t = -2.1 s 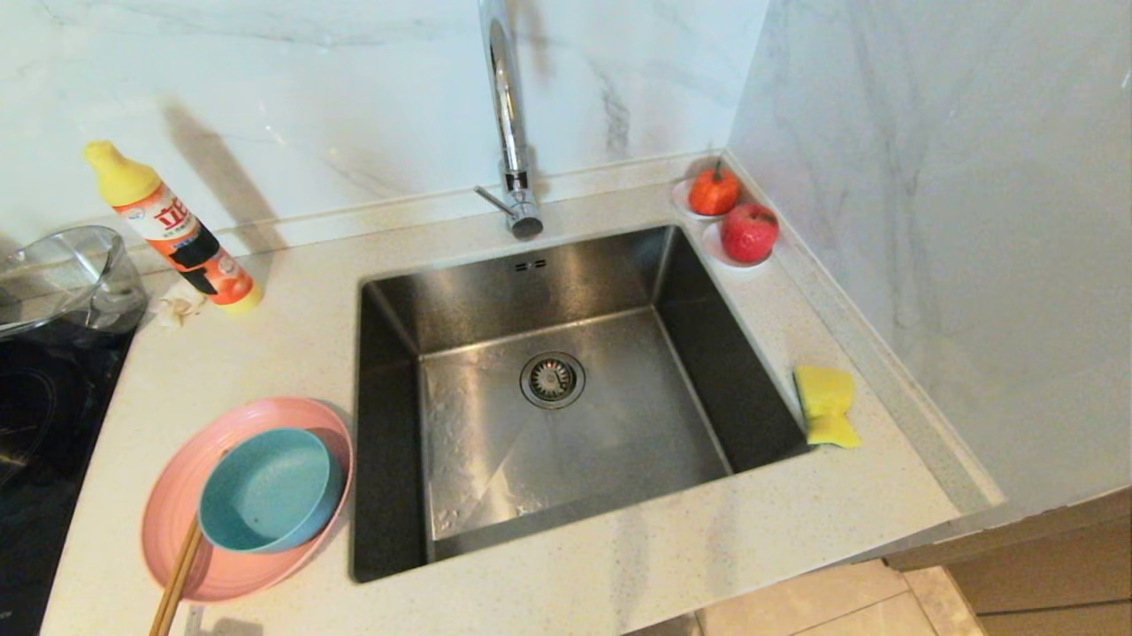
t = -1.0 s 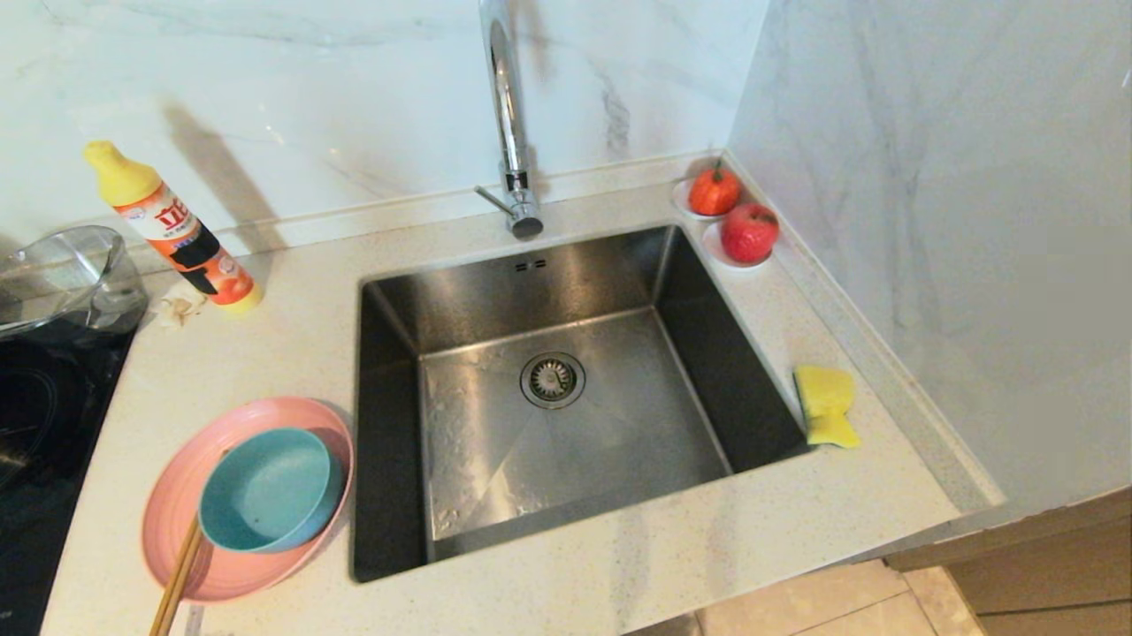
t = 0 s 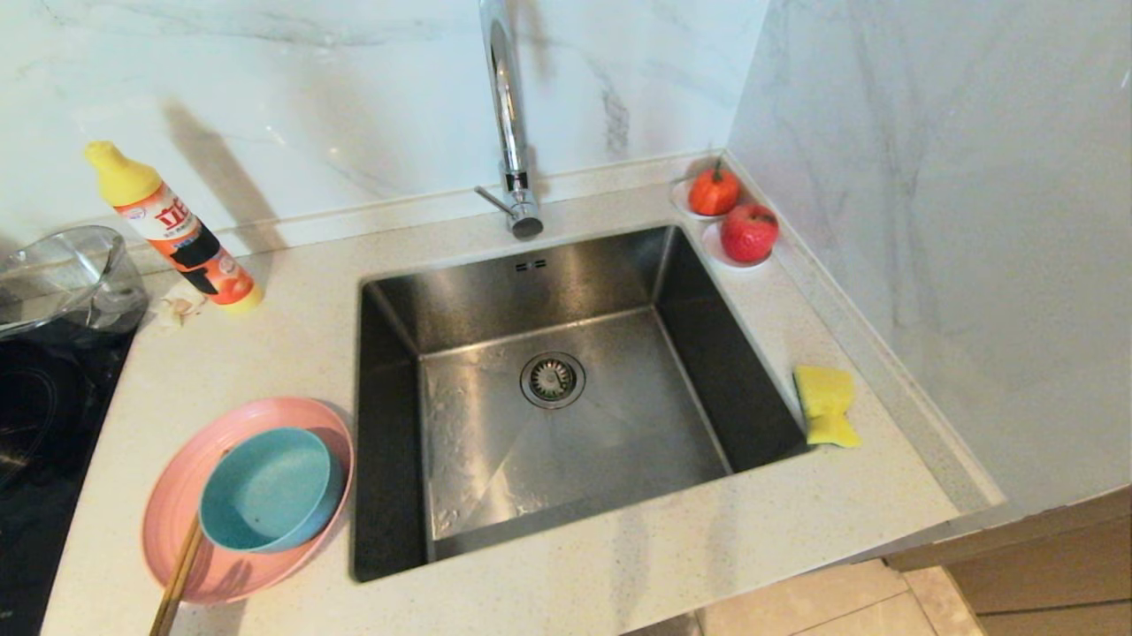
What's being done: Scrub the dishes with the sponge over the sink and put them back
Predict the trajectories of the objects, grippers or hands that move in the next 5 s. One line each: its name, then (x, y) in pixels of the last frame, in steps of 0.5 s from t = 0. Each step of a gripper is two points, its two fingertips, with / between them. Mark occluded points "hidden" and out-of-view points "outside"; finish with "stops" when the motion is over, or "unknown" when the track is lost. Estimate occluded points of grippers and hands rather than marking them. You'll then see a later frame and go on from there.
robot's left gripper: outside outside (263, 151)/(264, 150) (371, 152)/(372, 151) (419, 173)/(419, 172) (446, 173)/(446, 172) (466, 183)/(467, 182) (476, 187)/(476, 187) (476, 185)/(476, 184) (475, 172)/(475, 171) (485, 171)/(485, 170)

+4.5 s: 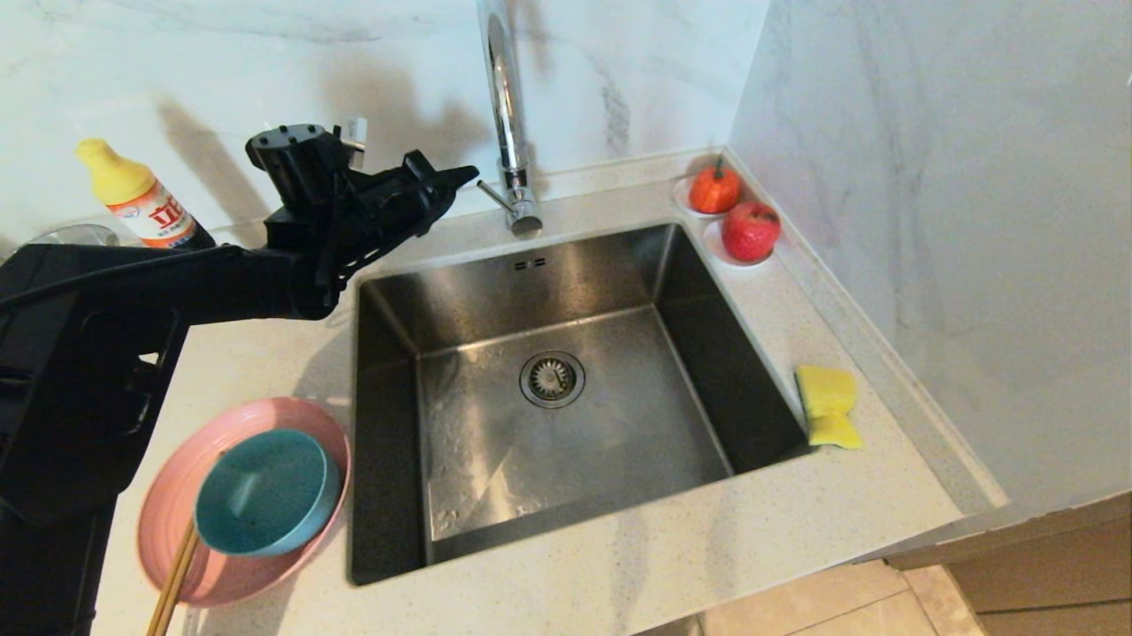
robot's left gripper: (475, 172)/(475, 171) (485, 171)/(486, 171) (488, 177)/(489, 176) (492, 167)/(493, 167) (489, 154)/(489, 154) (491, 177)/(491, 176) (495, 188)/(495, 188) (498, 190)/(498, 190) (484, 178)/(484, 177) (445, 139)/(445, 139) (357, 77)/(358, 76)

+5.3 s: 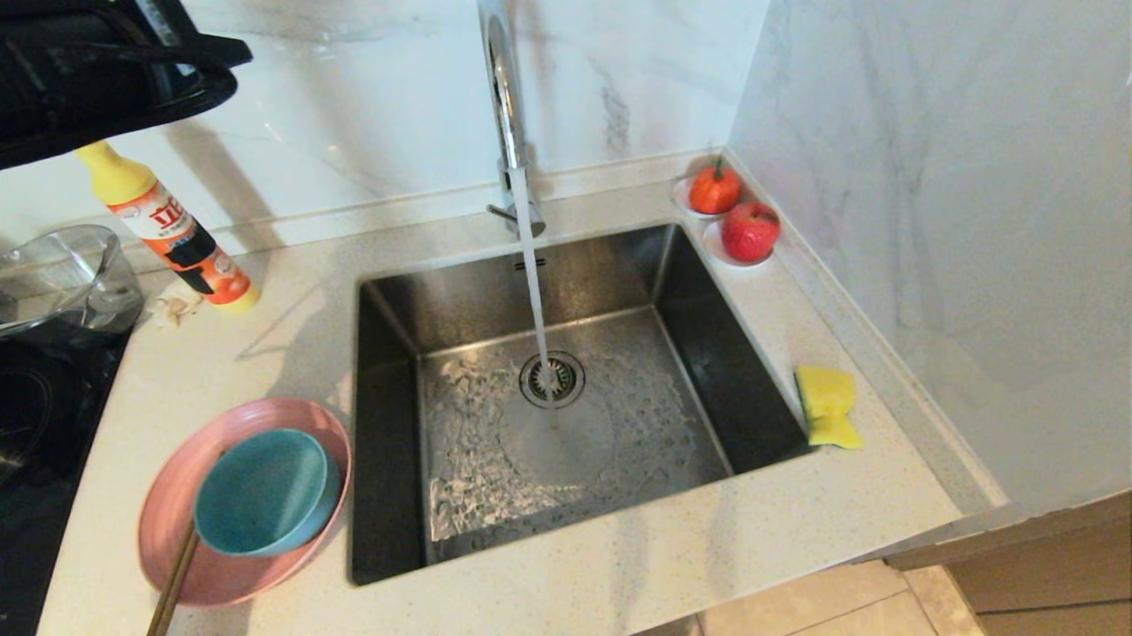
robot's left gripper: (251, 54)/(252, 53) (11, 141)/(13, 141) outside outside outside outside outside outside outside outside outside

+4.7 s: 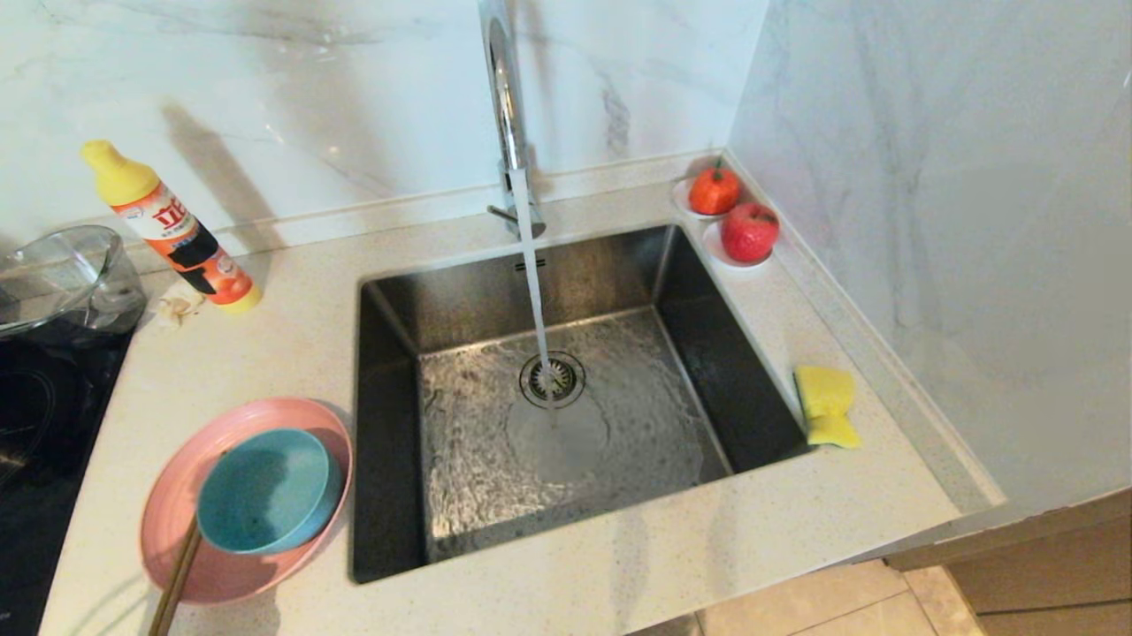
pair of wooden chopsticks: (180, 569) (180, 569) (180, 569) (180, 569) (180, 569) (180, 569) (180, 569) (180, 569) (171, 556) (166, 546) (126, 516)
robot's left gripper: outside outside outside outside outside outside outside outside/(237, 630) outside outside (142, 610)/(150, 607)

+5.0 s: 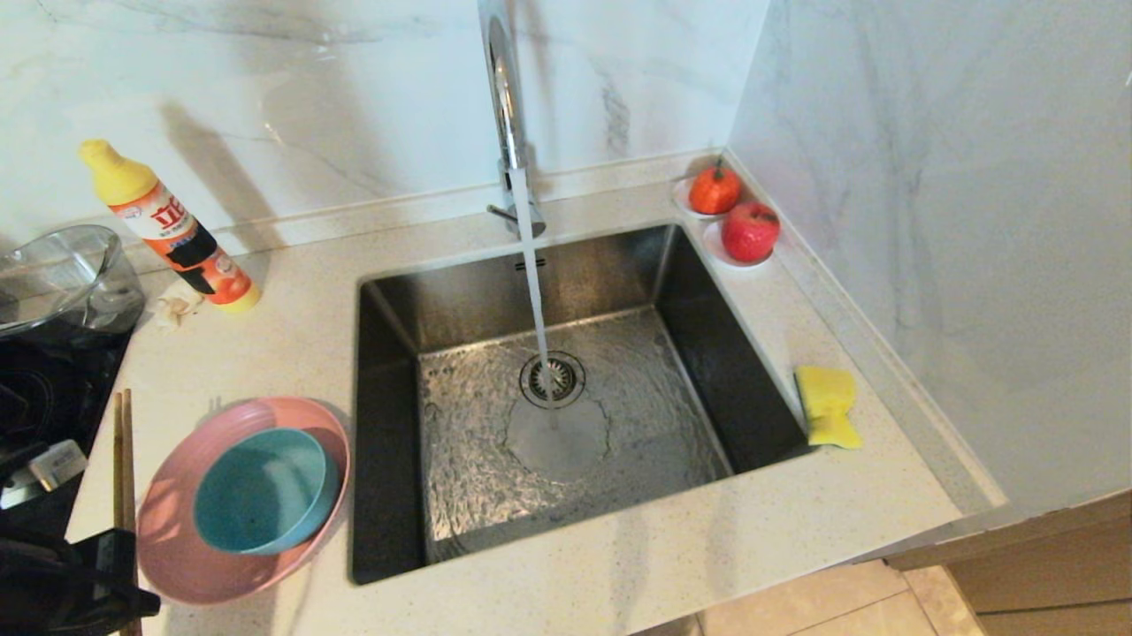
pair of wooden chopsticks: (126, 516) (11, 579) (116, 446) (237, 299) (357, 152) (469, 254) (506, 298) (519, 308) (518, 322) (518, 335) (519, 336)
robot's left gripper: (142, 610)/(150, 607) (9, 551)/(20, 547) outside (174, 198)/(180, 195) (385, 233)/(390, 232) (474, 322)/(479, 322) (508, 356)/(512, 357) (521, 357)/(526, 358) (518, 378)/(522, 379) (515, 403)/(519, 404) (517, 409)/(522, 411)

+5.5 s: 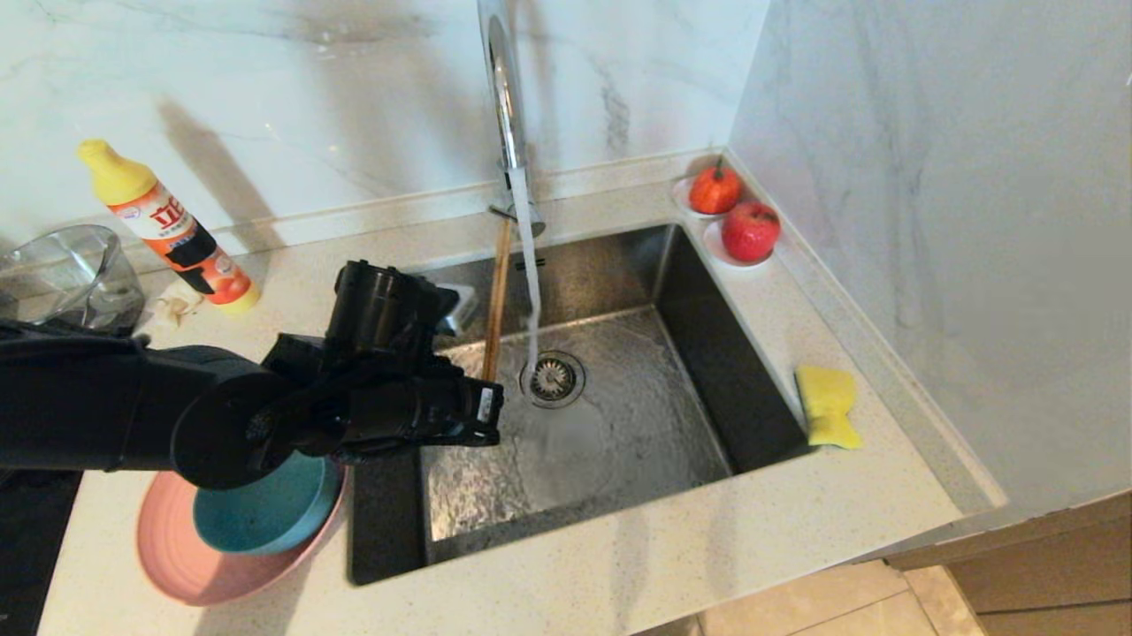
pair of wooden chopsticks: (495, 325) (412, 279) (334, 227) (266, 160) (121, 116) (5, 81) hidden hidden hidden hidden hidden
robot's left gripper: (492, 397)/(497, 399) (434, 376)/(439, 377) (377, 333)/(383, 332) (328, 254)/(335, 253) (138, 113)/(148, 111) outside outside outside outside outside/(2, 233) (24, 245)/(30, 243)

